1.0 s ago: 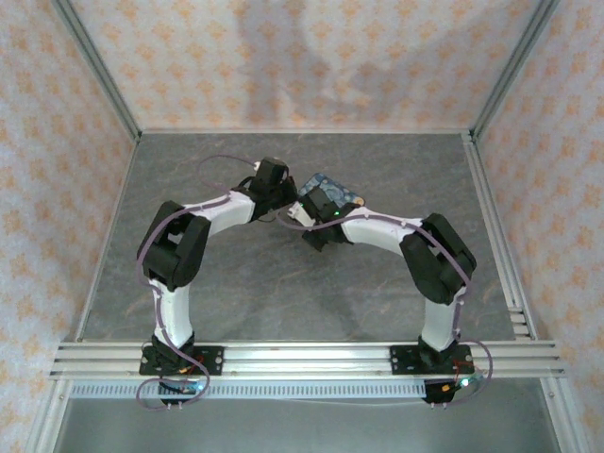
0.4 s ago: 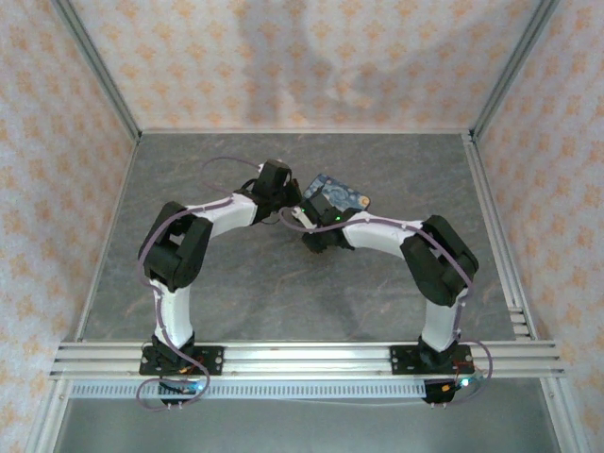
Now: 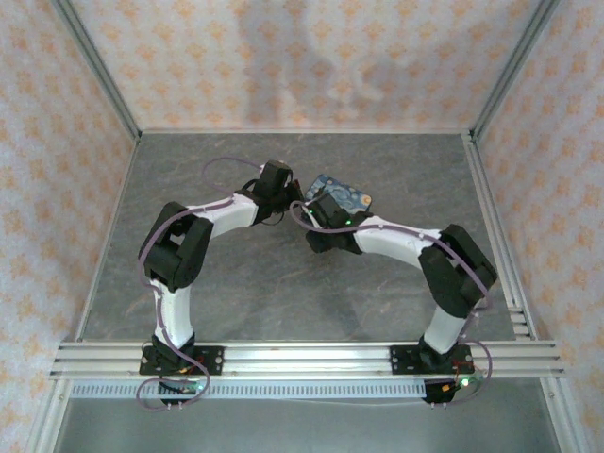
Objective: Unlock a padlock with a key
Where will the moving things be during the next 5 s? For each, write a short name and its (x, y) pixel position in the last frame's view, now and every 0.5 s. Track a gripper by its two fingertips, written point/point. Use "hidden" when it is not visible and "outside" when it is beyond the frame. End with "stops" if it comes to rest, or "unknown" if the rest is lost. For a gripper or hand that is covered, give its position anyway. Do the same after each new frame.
robot's left gripper: (305, 196)/(305, 196) (305, 196)/(305, 196) (304, 196)/(304, 196) (304, 196)/(304, 196) (301, 199)/(301, 199) (286, 205)/(293, 203) (282, 206)/(289, 203) (284, 195)/(293, 191) (287, 198)/(293, 195) (283, 203)/(290, 199) (280, 205)/(291, 200)
robot's right gripper: (311, 242)/(322, 233) (311, 248)/(323, 239) (313, 248)/(319, 244) (317, 240)/(317, 239) (310, 236)/(310, 236) (313, 232)/(313, 231) (315, 234)/(315, 234) (321, 248)/(321, 248) (306, 231)/(306, 231) (310, 222)/(310, 222) (356, 206)/(356, 206)

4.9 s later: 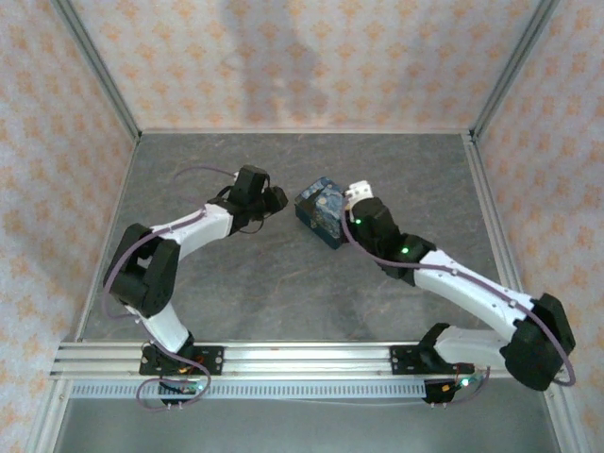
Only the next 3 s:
robot's left gripper: (279, 203)/(288, 198) (276, 208)/(291, 203) (267, 214)/(283, 208) (259, 216)/(280, 209) (205, 190)/(241, 181) (168, 221)/(202, 215) (177, 210)/(211, 206)
robot's right gripper: (342, 210)/(342, 210) (393, 208)/(393, 208) (402, 225)/(402, 226) (397, 225)/(414, 230) (413, 183)/(448, 196) (421, 205)/(455, 214) (418, 206)/(451, 213)

